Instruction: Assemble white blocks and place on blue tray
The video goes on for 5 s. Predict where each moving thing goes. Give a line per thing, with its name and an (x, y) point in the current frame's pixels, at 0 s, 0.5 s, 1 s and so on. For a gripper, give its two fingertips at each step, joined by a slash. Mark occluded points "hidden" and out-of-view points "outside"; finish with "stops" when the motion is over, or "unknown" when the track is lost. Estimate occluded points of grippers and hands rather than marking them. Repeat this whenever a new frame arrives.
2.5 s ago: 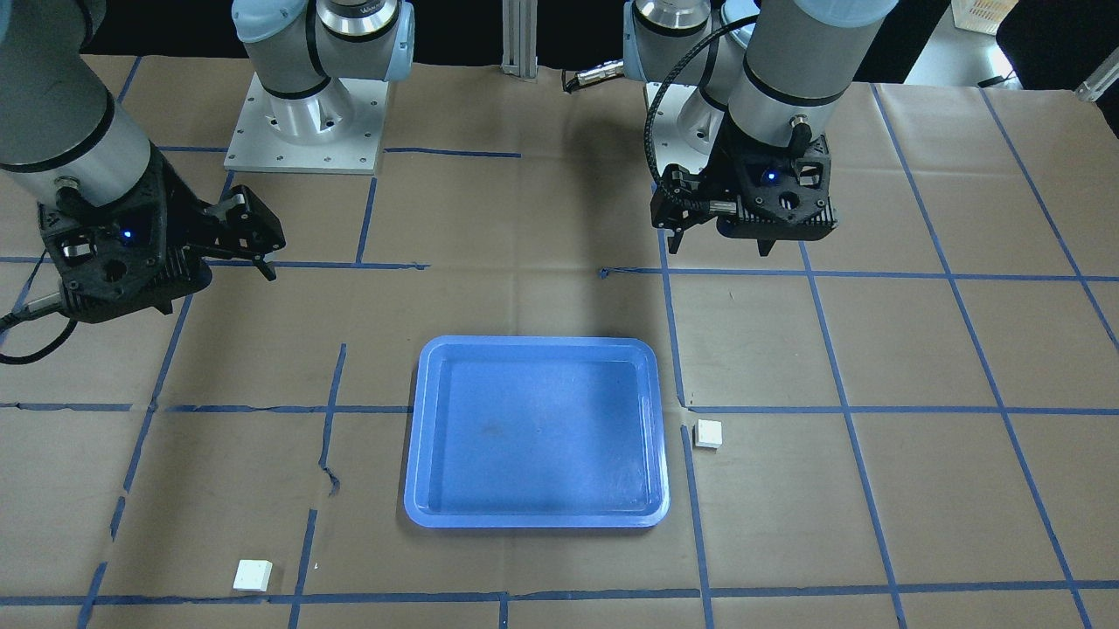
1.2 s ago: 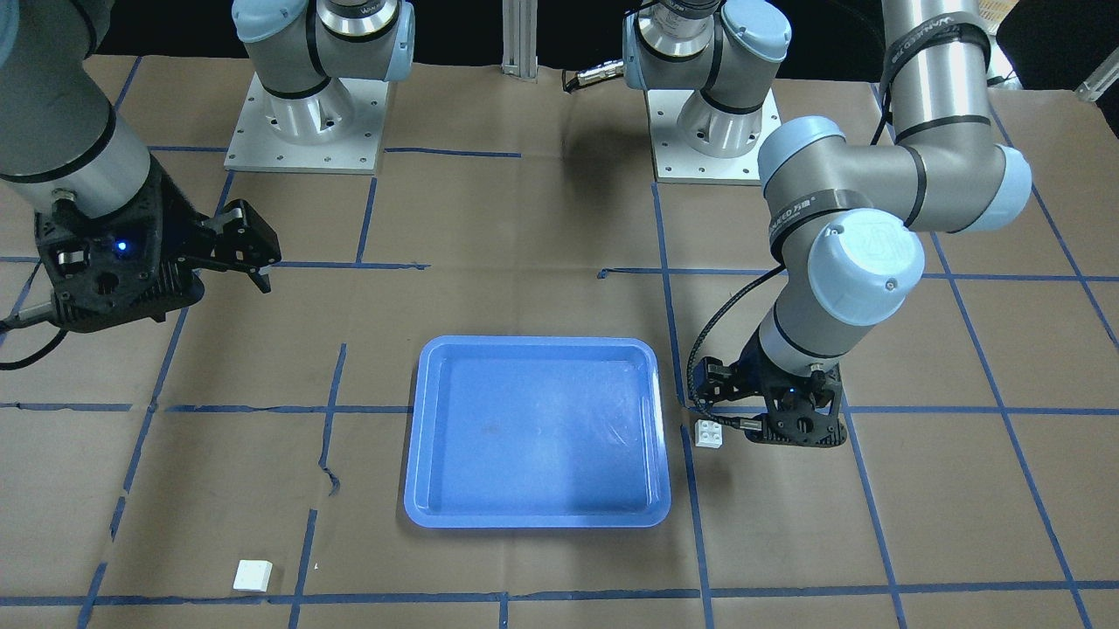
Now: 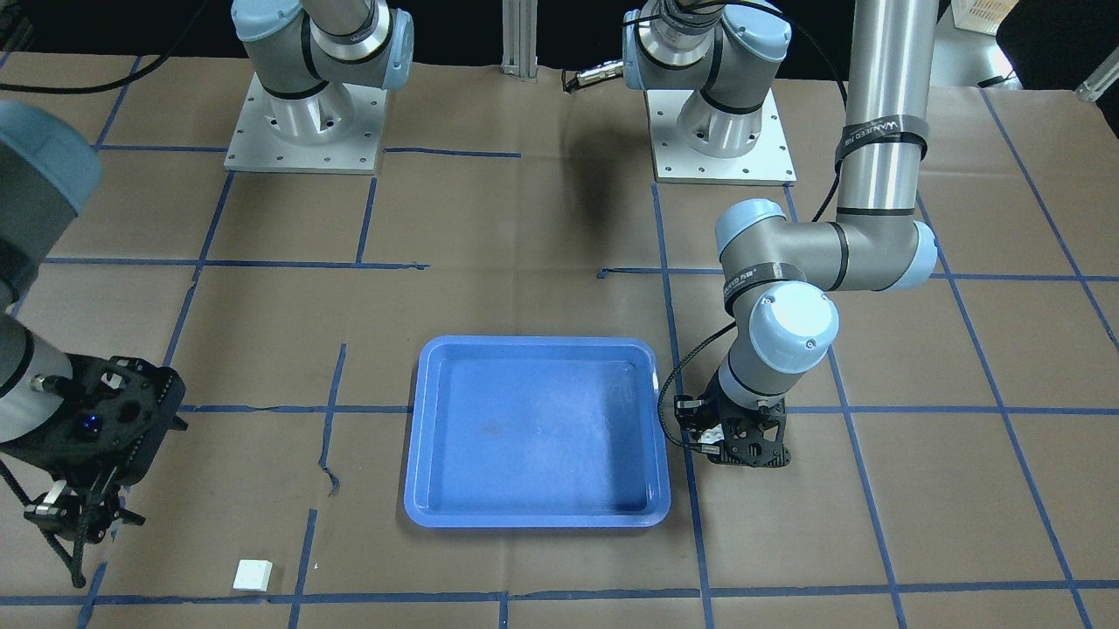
white block: (708, 433) hidden hidden hidden (554, 402) stops
white block: (252, 575) (252, 575) (252, 575) (252, 575) (252, 575) (246, 574) (237, 573) (228, 571) (321, 537) (422, 500) (487, 461)
robot's left gripper: (725, 436)/(693, 434) (710, 438)/(685, 435) (619, 418)/(598, 404) (578, 414)/(568, 393) (557, 411)/(554, 389) (552, 414)/(549, 392) (549, 419)/(545, 385) (556, 413)/(549, 355) (590, 347)/(578, 284) (656, 262)/(631, 196) (724, 220)/(670, 166)
robot's right gripper: (182, 433)/(141, 519) (198, 505)/(176, 592) (228, 516)/(211, 597) (248, 530)/(232, 608) (258, 526)/(243, 602) (262, 549)/(254, 590) (257, 561)/(251, 590) (240, 558)/(231, 590) (297, 513)/(289, 544) (418, 487)/(411, 515) (510, 453)/(503, 477)

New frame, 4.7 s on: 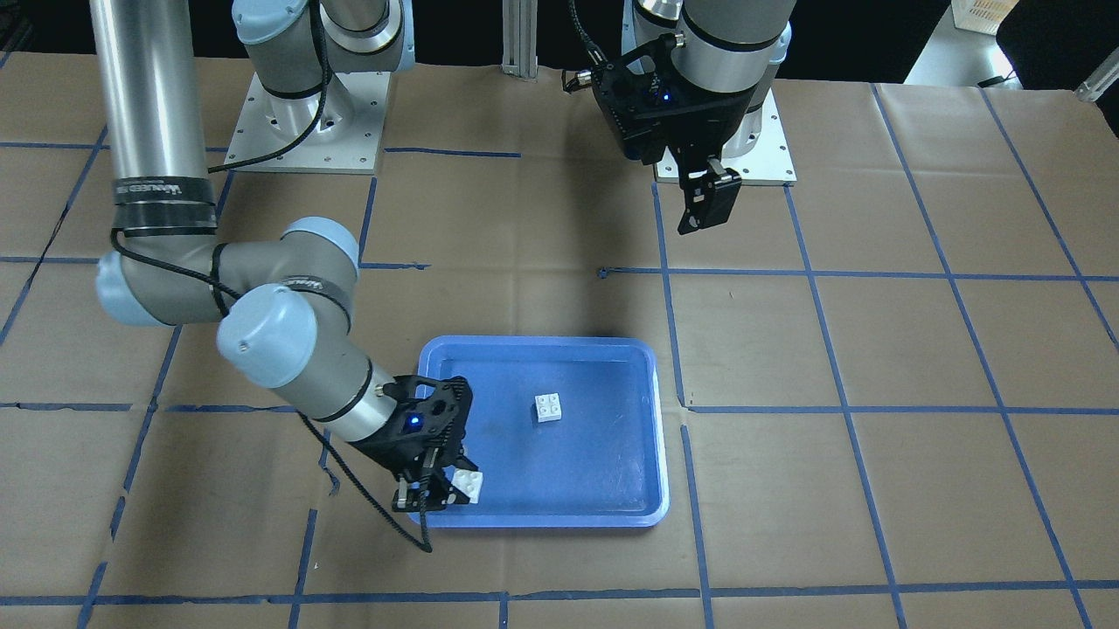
white block: (465, 484) (503, 444) (510, 433) (516, 422) (523, 413) (529, 409) (535, 406) (537, 404) stops
robot's left gripper: (685, 232)/(651, 169) (742, 218)/(672, 176) (775, 206)/(689, 202) (783, 203)/(699, 211) (785, 204)/(700, 210) (794, 206)/(708, 208) stops
robot's right gripper: (469, 474)/(462, 500) (512, 435)/(505, 458) (517, 401)/(511, 422) (525, 407)/(520, 428) (531, 405)/(526, 426) (536, 401)/(532, 422) (539, 398)/(535, 418) (541, 396)/(537, 417) (545, 393)/(541, 413) stops

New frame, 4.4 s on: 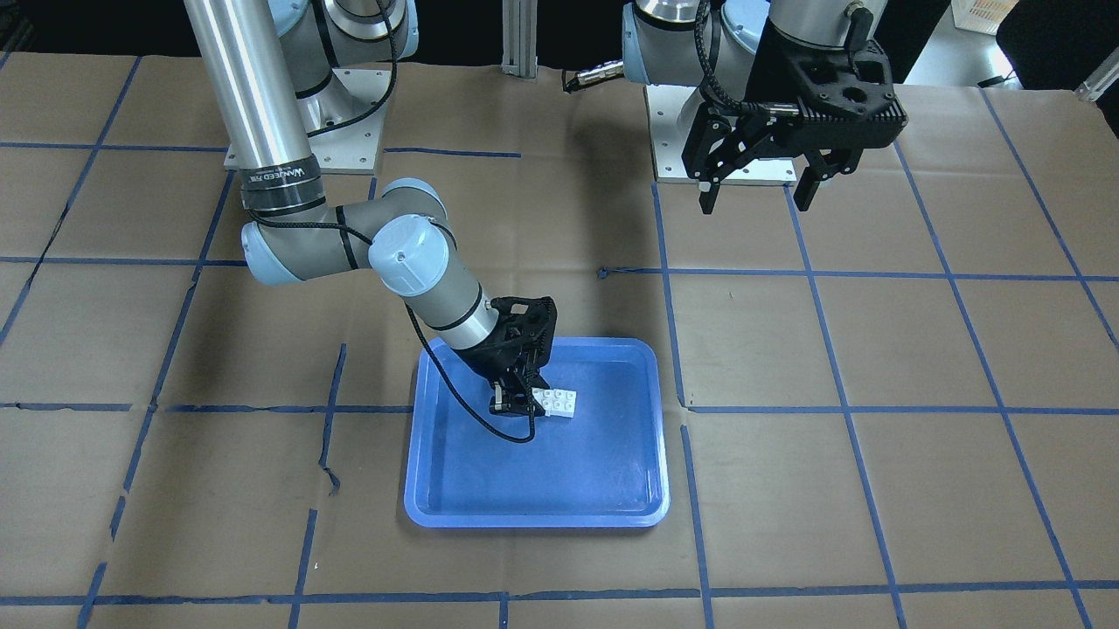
robot's left gripper: (795, 207)/(709, 210) (796, 207)/(709, 210) (796, 207)/(709, 209) (793, 208)/(707, 209) (778, 224)/(693, 225) stops
robot's right gripper: (545, 392)/(542, 413) (548, 390)/(544, 411) (548, 390)/(545, 410) (549, 390)/(546, 411) (549, 386)/(545, 413) (549, 376)/(538, 421) (535, 353)/(510, 407) (486, 334)/(439, 381) (418, 324)/(353, 359) (344, 296)/(259, 316) (300, 245)/(205, 247)

